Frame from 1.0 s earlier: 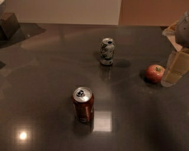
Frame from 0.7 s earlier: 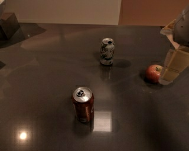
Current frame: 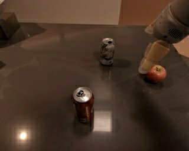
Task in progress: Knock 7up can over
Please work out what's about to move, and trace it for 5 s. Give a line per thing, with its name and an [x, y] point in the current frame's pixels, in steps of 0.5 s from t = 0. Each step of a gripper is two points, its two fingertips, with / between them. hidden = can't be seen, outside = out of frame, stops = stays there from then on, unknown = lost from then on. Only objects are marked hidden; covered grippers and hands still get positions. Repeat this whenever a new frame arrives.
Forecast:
silver 7up can: [107, 52] [107, 52] [107, 52] [107, 52] [107, 52] [107, 52] [107, 52] [107, 52] [107, 52] [106, 49] [107, 45]
robot gripper: [142, 72]/[146, 30] [130, 67]/[136, 31] [118, 63]/[127, 32] [112, 63]/[122, 34] [109, 62]/[118, 35] [107, 61]/[117, 36] [106, 61]/[115, 36] [105, 60]/[113, 39] [103, 55]/[108, 45] [104, 52]/[108, 43] [104, 49]/[107, 40]

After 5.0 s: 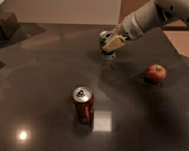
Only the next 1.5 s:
silver 7up can: [107, 45] [114, 47] [122, 53] [123, 62]
robot gripper: [104, 49]/[107, 40] [111, 52]/[113, 42] [120, 58]/[120, 48] [123, 68]/[122, 57]

